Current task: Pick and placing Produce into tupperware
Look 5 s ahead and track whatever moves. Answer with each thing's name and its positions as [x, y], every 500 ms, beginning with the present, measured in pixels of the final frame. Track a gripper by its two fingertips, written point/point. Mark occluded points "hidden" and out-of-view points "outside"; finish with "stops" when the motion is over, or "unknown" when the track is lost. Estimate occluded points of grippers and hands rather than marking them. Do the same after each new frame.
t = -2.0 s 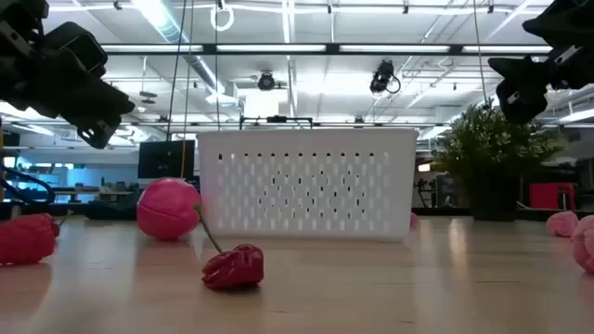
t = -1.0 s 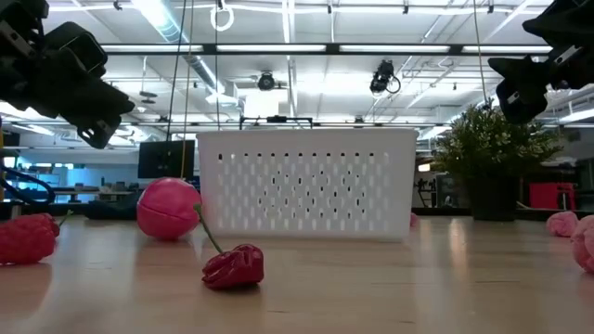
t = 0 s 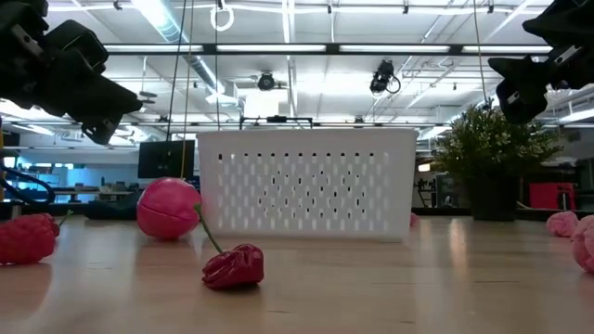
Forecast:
robot's left gripper: [140, 106]/[136, 100] [141, 104]/[137, 98] [150, 68]/[147, 62] [154, 69]/[148, 60] [173, 56]/[175, 41] [216, 91]/[226, 77] [257, 160]/[267, 150] [276, 196]/[288, 186] [284, 203]/[296, 194] [281, 204]/[290, 198] [289, 197]/[290, 196]
robot's right gripper: [525, 28]/[490, 63] [526, 39]/[490, 70] [519, 61]/[486, 86] [510, 61]/[481, 85] [477, 59]/[464, 77] [477, 33]/[465, 50] [477, 33]/[466, 47] [477, 33]/[466, 47] [477, 37]/[465, 53] [476, 42]/[464, 59] [476, 43]/[464, 60]

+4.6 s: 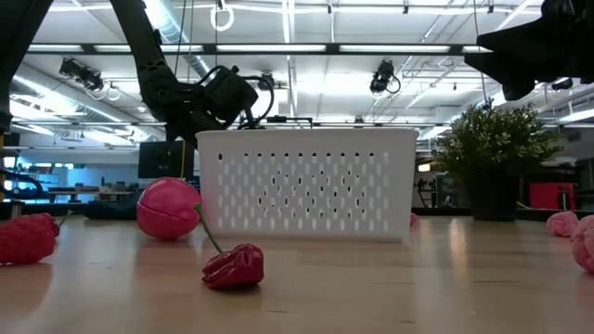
red toy fruit: hidden hidden [308, 138] [273, 177] [259, 194] [252, 208] [252, 208] [252, 208] [251, 208] stops
robot's left gripper: [282, 203]/[290, 198] [296, 184]/[297, 183] [312, 78]/[312, 78] [282, 142]/[282, 142] [288, 158]/[290, 155] [328, 80]/[335, 68] [313, 47]/[318, 42] [238, 58]/[242, 57] [227, 53]/[232, 54] stops
robot's right gripper: [476, 42]/[464, 60] [476, 43]/[464, 60] [476, 43]/[464, 60] [476, 43]/[464, 60] [476, 45]/[464, 62] [474, 55]/[462, 72] [429, 90]/[425, 98] [419, 190]/[422, 187] [399, 224]/[408, 219] [396, 229]/[405, 226] [397, 188]/[401, 189]

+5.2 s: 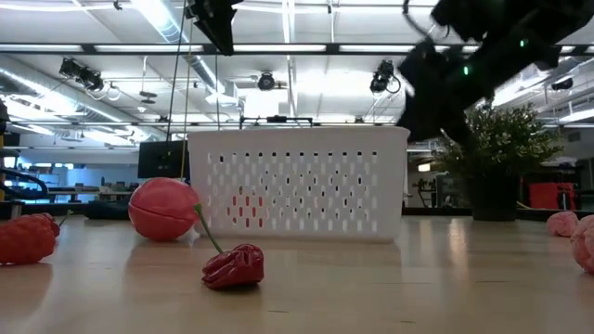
small pink fruit: hidden hidden [314, 135] [322, 200] [324, 218] stops
small bumpy pink fruit: [562, 224] [562, 224] [562, 224] [562, 224] [562, 224] [562, 224] [559, 224] [551, 221] [511, 176] [390, 50] [315, 104]
robot's right gripper: [382, 140]/[386, 143] [340, 102]/[341, 108] [303, 161]/[305, 165] [305, 177]/[306, 180] [376, 103]/[376, 116] [534, 107]/[535, 115] [568, 212]/[578, 215] [556, 237]/[564, 233] [520, 202]/[522, 202] [366, 16]/[368, 23] [308, 120]/[310, 125]

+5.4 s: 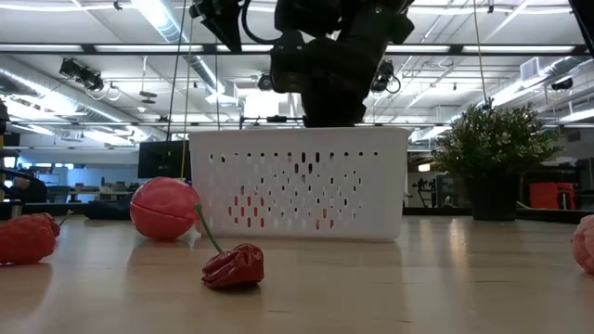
small bumpy pink fruit: [303, 169] [283, 218] stops
robot's right gripper: [301, 172]/[302, 176] [339, 176]/[338, 180] [389, 39]/[387, 59] outside outside outside outside [416, 62]/[421, 66] [323, 73]/[326, 83] [306, 132]/[304, 137] [298, 173]/[295, 176]

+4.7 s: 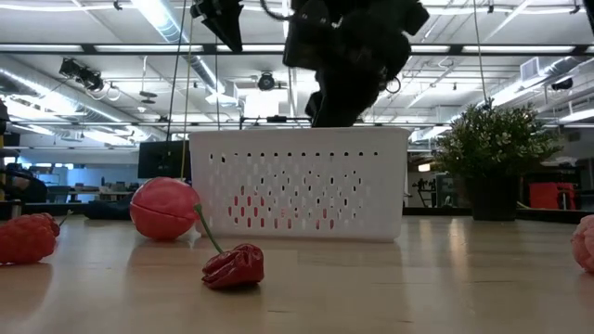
white perforated basket: [300, 184] [300, 184] [300, 184] [300, 184] [300, 184] [300, 184] [301, 184] [311, 184] [314, 184] [335, 184] [335, 184]
large smooth pink toy fruit: [165, 209] [165, 209] [165, 209] [165, 209] [165, 209] [168, 209] [172, 209] [156, 211] [159, 199] [199, 91] [311, 173]
red toy fruit: [248, 208] [248, 208] [248, 208] [248, 208] [248, 208] [248, 208] [249, 208] [254, 208] [256, 208] [271, 209] [271, 209]
small pink fruit: [324, 218] [337, 218] [342, 218] [342, 218] [342, 218] [342, 218] [343, 218] [350, 218] [352, 218] [373, 218] [373, 218]
small bumpy pink fruit: [283, 218] [283, 218] [283, 218] [283, 218] [283, 218] [284, 218] [284, 218] [286, 218] [288, 218] [308, 218] [308, 218]
dark red fruit: hidden [308, 217] [308, 217] [308, 217] [308, 217] [309, 217] [309, 217] [317, 217] [319, 217] [342, 217] [342, 217]
robot's left gripper: [236, 50]/[240, 51] [235, 51]/[239, 51] [180, 65]/[184, 65] [120, 115]/[115, 113] [141, 171]/[135, 169] [160, 169]/[133, 162] [189, 186]/[152, 185] [178, 221]/[134, 220] [185, 218]/[146, 215] [224, 123]/[191, 99] [311, 121]/[302, 120]
robot's right gripper: [312, 150]/[308, 156] [301, 141]/[301, 143] [375, 23]/[377, 36] [434, 90]/[435, 95] [439, 97]/[437, 100] [439, 94]/[434, 96] stops

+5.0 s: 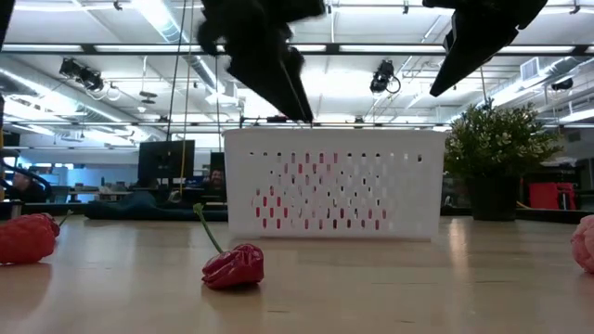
large smooth pink toy fruit: [311, 173] [353, 206] stops
robot's left gripper: [311, 121]/[302, 120] [313, 141]/[303, 138] [158, 52]/[145, 31] [129, 95]/[114, 90] [12, 108]/outside outside outside outside outside outside outside
robot's right gripper: [435, 92]/[433, 95] [435, 92]/[432, 95] [435, 92]/[432, 95] [436, 93]/[432, 95] [431, 89]/[428, 92] [416, 76]/[415, 82] [412, 72]/[412, 79] [412, 72]/[412, 79] [413, 75]/[414, 83] [419, 87]/[420, 94] [419, 87]/[420, 94]

